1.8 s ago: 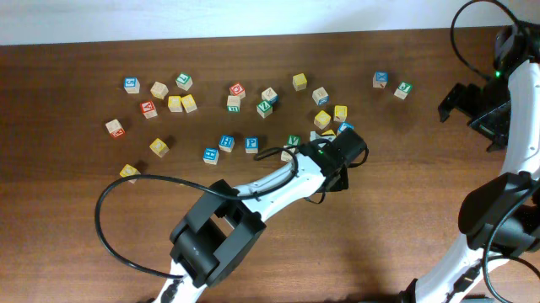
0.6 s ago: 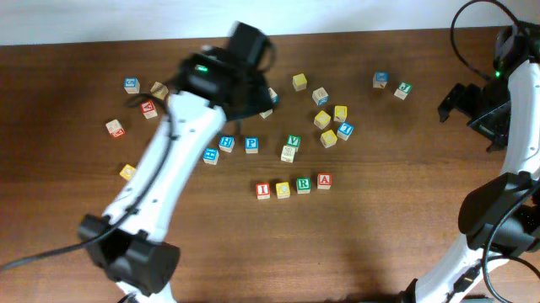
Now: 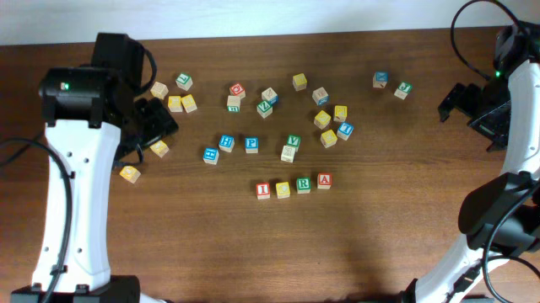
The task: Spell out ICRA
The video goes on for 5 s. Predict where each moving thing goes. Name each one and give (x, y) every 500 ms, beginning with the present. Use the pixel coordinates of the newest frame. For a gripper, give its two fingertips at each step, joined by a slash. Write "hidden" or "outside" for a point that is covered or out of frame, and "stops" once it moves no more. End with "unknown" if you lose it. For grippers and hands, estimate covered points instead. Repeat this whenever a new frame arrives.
yellow letter C block: (283, 190) (283, 190) (283, 190) (283, 190) (283, 190) (283, 190) (283, 190) (283, 191) (278, 192) (272, 195) (272, 196)
green letter R block: (303, 185) (303, 185) (303, 185) (303, 185) (303, 185) (303, 185) (302, 186) (297, 188) (290, 191) (284, 194) (284, 195)
red letter A block: (324, 181) (324, 181) (324, 181) (324, 181) (324, 181) (324, 181) (321, 182) (310, 185) (303, 189) (297, 192) (297, 194)
robot's left gripper: (119, 157)/(165, 130) (143, 197)/(183, 171) (172, 193)/(212, 178) (208, 194)/(220, 190) (225, 186)/(226, 185) (242, 192)/(242, 192) (253, 195)/(253, 195) (262, 195)/(262, 195) (255, 197)/(256, 197) (246, 200)/(246, 200) (250, 202)/(250, 202)
robot's right gripper: (443, 121)/(482, 146) (443, 121)/(482, 146) (443, 121)/(482, 146) (399, 127)/(428, 141) (384, 159)/(393, 161) (342, 179)/(342, 179) (325, 179)/(325, 179) (317, 183)/(317, 183) (309, 190)/(309, 190) (303, 194)/(304, 194) (304, 193)/(305, 193)

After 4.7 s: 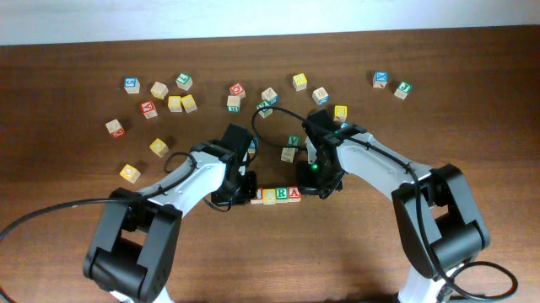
robot's left gripper: (247, 201)/(247, 201) (252, 202)/(252, 201) (242, 174)/(242, 174) (263, 182)/(263, 182) (261, 185)/(261, 185) (261, 183)/(261, 183) (260, 185)/(260, 185) (249, 176)/(249, 176) (175, 165)/(215, 150) stops
robot's right gripper: (303, 193)/(303, 193) (306, 194)/(306, 194) (322, 183)/(326, 184) (322, 183)/(326, 184) (322, 184)/(326, 184) (322, 184)/(327, 184) (322, 184)/(327, 184) (325, 183)/(326, 184) (360, 211)/(405, 219) (376, 239)/(422, 248) (381, 203)/(422, 203)

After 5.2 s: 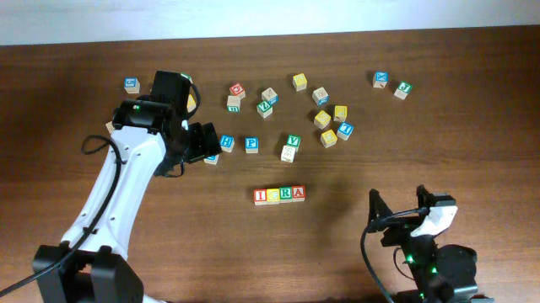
robot's left gripper: (175, 165)/(215, 149) (175, 164)/(215, 149) (175, 164)/(215, 149) (175, 164)/(215, 149) (175, 164)/(215, 149) (173, 165)/(214, 151) (147, 168)/(191, 162) (140, 192)/(187, 189) (135, 202)/(184, 206) (132, 190)/(180, 192) (134, 191)/(181, 192)

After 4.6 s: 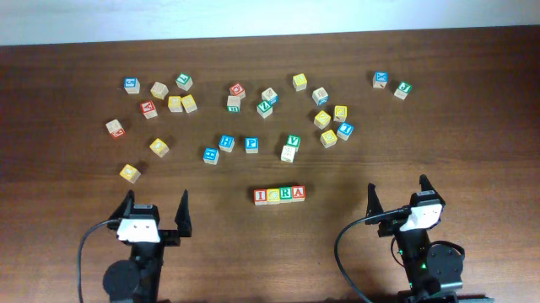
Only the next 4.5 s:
robot's left gripper: (134, 192)/(181, 193) (134, 192)/(181, 192) (124, 197)/(170, 191) stops

